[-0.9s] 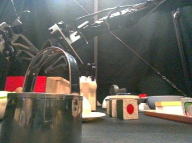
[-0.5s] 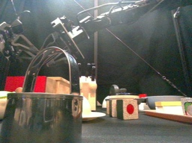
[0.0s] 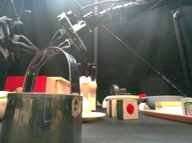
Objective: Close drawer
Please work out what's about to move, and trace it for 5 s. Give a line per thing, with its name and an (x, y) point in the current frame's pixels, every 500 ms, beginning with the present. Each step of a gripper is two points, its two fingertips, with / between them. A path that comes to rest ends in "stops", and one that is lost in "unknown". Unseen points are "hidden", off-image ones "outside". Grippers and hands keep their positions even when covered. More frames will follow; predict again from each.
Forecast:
wooden drawer with red front: (31, 91) (31, 91) (31, 91) (31, 91) (32, 91) (36, 91) (42, 91) (46, 92) (49, 92) stops
left gripper: (40, 50)/(37, 53) (22, 51)/(19, 53) (14, 66)/(10, 67) (16, 73)/(12, 75) (18, 81)/(14, 82) (25, 80)/(22, 82) (33, 79)/(30, 81) (39, 80)/(36, 81) (44, 77)/(40, 79) (43, 76)/(40, 78) (44, 70)/(41, 72)
right gripper: (47, 48)/(52, 52) (52, 54)/(55, 59) (64, 69)/(68, 72) (65, 76)/(69, 78) (66, 82)/(70, 85) (66, 83)/(70, 85) (66, 83)/(70, 85) (66, 84)/(71, 86) (64, 85)/(69, 87) (61, 85)/(65, 87) (61, 81)/(65, 83)

